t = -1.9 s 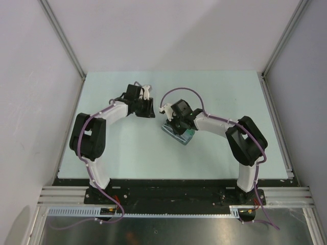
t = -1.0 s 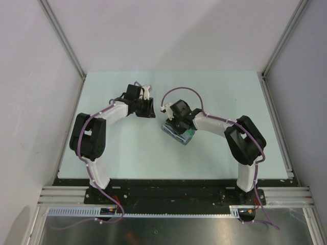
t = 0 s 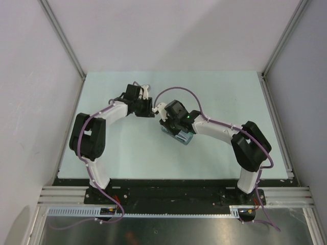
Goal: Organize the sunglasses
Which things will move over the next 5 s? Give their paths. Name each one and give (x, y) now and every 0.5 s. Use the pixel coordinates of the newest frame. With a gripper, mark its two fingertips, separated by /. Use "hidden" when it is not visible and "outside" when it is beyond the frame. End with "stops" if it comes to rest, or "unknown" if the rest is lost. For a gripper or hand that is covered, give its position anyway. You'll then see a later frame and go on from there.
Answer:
robot's right gripper: (169, 131)/(171, 130) (171, 134)/(172, 133) (175, 131)/(176, 130) (176, 130)/(176, 130) (176, 128)/(176, 128) (172, 131)/(172, 131) (175, 132)/(175, 132) (175, 133)/(175, 133) (174, 132)/(177, 130) (175, 127)/(177, 124) (174, 129)/(178, 125)

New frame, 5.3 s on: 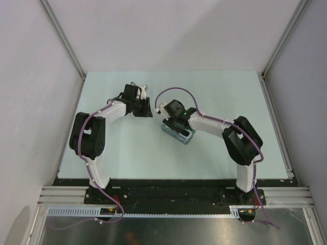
robot's left gripper: (147, 116)/(152, 116) (147, 116)/(152, 116) (147, 116)/(152, 116) (147, 116)/(152, 116) (147, 116)/(152, 116) (147, 116)/(152, 116) (147, 116)/(152, 116) (147, 116)/(152, 116) (147, 116)/(152, 116) (148, 116)/(153, 116) (151, 126)/(159, 123)
robot's right gripper: (176, 130)/(179, 126) (177, 131)/(180, 127) (178, 129)/(180, 127) (177, 130)/(179, 127) (177, 131)/(179, 128) (177, 131)/(179, 129) (177, 131)/(178, 129) (176, 132)/(178, 128) (174, 130)/(178, 124) (173, 122)/(178, 117) (185, 106)/(191, 104)

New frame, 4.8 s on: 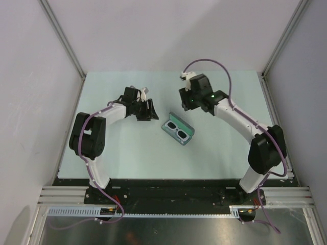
robot's left gripper: (151, 120)/(158, 118) (153, 127)/(161, 123) (159, 135)/(166, 130) (162, 135)/(167, 131) (165, 134)/(168, 131) (165, 133)/(168, 131) (165, 133)/(167, 131) (165, 133)/(167, 131) (165, 133)/(167, 131) (165, 133)/(167, 131) (160, 133)/(165, 130)
robot's right gripper: (182, 106)/(189, 103) (182, 110)/(187, 109) (181, 115)/(185, 115) (182, 120)/(185, 120) (181, 121)/(182, 121) (178, 123)/(179, 122) (177, 123)/(178, 123) (175, 126)/(176, 125) (173, 129)/(174, 129) (172, 132)/(173, 132) (170, 131)/(173, 130)

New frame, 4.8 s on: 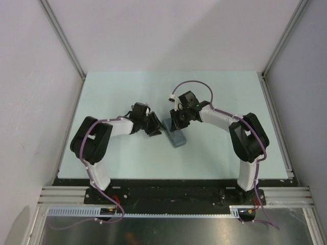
blue-grey glasses case: (174, 133) (174, 133) (174, 133) (174, 133) (174, 134) (174, 134) (174, 134) (174, 134) (174, 133) (185, 129) (190, 127)
robot's left gripper: (162, 133)/(166, 129) (160, 133)/(166, 130) (160, 131)/(167, 128) (161, 129)/(168, 125) (155, 128)/(162, 123) (137, 116)/(151, 112) (115, 106)/(133, 105) (110, 109)/(129, 108) stops
robot's right gripper: (171, 131)/(173, 131) (169, 132)/(174, 129) (170, 131)/(174, 128) (169, 134)/(173, 132) (169, 131)/(175, 128) (177, 127)/(188, 123) (195, 109)/(212, 109) (174, 134)/(188, 127) (169, 139)/(181, 131) (182, 131)/(194, 128) (187, 129)/(201, 127)

